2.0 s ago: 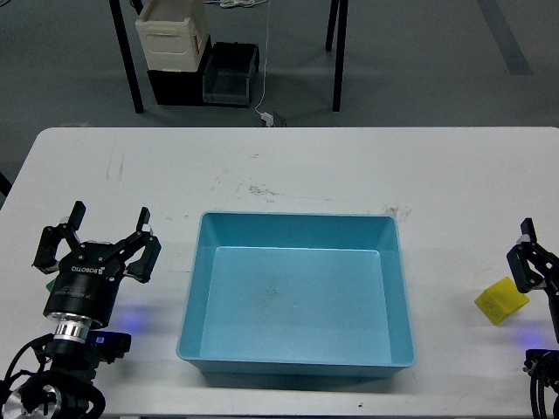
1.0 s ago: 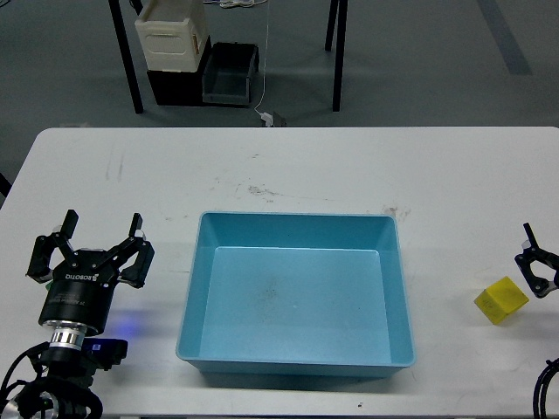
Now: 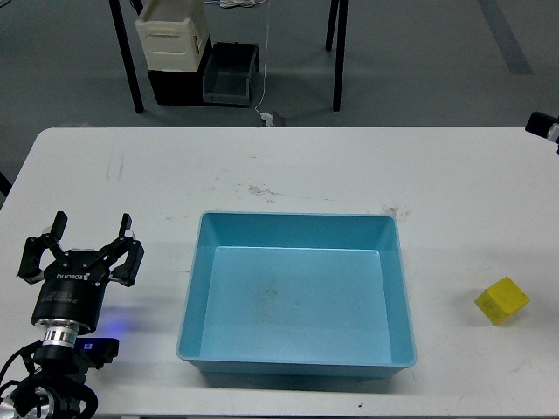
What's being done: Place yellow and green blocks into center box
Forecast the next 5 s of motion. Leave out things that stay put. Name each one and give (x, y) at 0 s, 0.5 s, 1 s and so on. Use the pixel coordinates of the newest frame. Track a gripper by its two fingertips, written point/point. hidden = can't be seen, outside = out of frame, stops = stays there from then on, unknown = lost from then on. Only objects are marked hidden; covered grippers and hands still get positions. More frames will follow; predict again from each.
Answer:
yellow block: (501, 300) (501, 300) (501, 300) (501, 300) (501, 300) (501, 300) (505, 295) (553, 198) (488, 121) (352, 183) (327, 265)
left gripper: (62, 213)/(127, 215) (64, 215)/(127, 217) (67, 216)/(131, 219) (67, 216)/(131, 219) (66, 216)/(128, 218) (65, 218)/(127, 220) (64, 220)/(127, 223) (63, 220)/(126, 223) (57, 218)/(121, 220) (43, 214)/(108, 215) (35, 212)/(100, 211)
right gripper: (528, 122)/(557, 107) outside (533, 301)/(557, 272) (510, 305)/(546, 276) (490, 305)/(524, 275) (481, 311)/(512, 285) (483, 301)/(512, 280) (528, 203)/(557, 182) (464, 133)/(497, 107) (335, 203)/(360, 166) (320, 282)/(333, 249)

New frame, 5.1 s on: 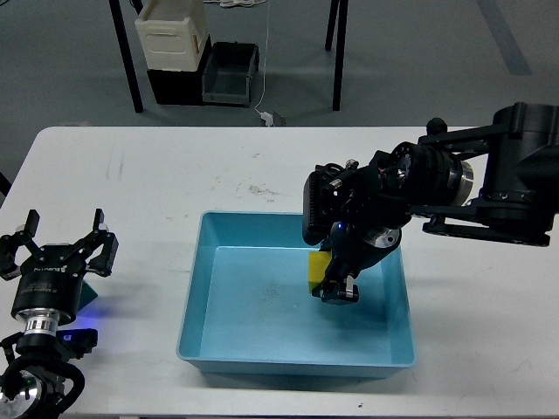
yellow block: (324, 273) (320, 289) (323, 295) stops
left gripper: (34, 211)/(99, 210) (28, 205)/(95, 204) (17, 187)/(86, 191) (1, 163)/(48, 166) (0, 115)/(19, 117) (5, 98)/(39, 103) (105, 172)/(73, 157) (109, 279)/(82, 235) (97, 290)/(69, 249) (84, 291)/(54, 254) (86, 313)/(60, 278)
right gripper: (318, 291)/(330, 258) (313, 304)/(325, 272) (285, 259)/(299, 210) (199, 171)/(229, 134) (258, 69)/(282, 68) (439, 18)/(421, 63) (504, 81)/(474, 124) (534, 115)/(499, 155) (533, 128)/(500, 166) (536, 132)/(503, 170) (535, 138)/(503, 176)

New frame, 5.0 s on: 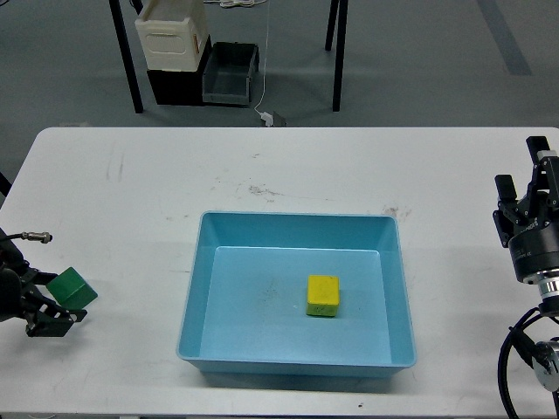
green block: (72, 291) (73, 290) (76, 230) (79, 169) (154, 189) (223, 240) (262, 275) (259, 290) (256, 306) stops
left gripper: (86, 313)/(59, 278) (93, 301)/(72, 272) (95, 239)/(72, 213) (97, 177)/(72, 154) (169, 199)/(149, 172) (232, 255)/(220, 221) (270, 292)/(261, 256) (265, 307)/(258, 271) (295, 302)/(284, 250) (204, 111)/(247, 122) (123, 24)/(193, 84)
right gripper: (535, 138)/(503, 176) (535, 141)/(502, 179) (546, 147)/(513, 180) (557, 154)/(523, 181) (557, 161)/(539, 185) (557, 167)/(552, 187) (557, 170)/(557, 188) (557, 170)/(557, 188) (557, 157)/(557, 177) (557, 125)/(555, 137) (557, 113)/(557, 118)

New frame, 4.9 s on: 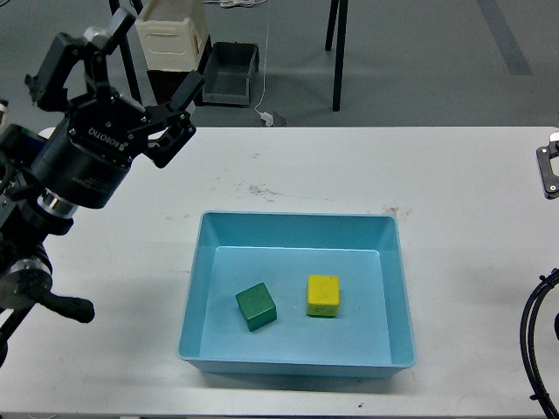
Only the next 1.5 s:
left gripper: (128, 12)/(198, 76) (99, 82)/(168, 123) (70, 152)/(138, 170) (53, 189)/(121, 195)
right gripper: (557, 107)/(557, 112) (557, 146)/(546, 151) (557, 185)/(533, 191) (557, 203)/(524, 209)

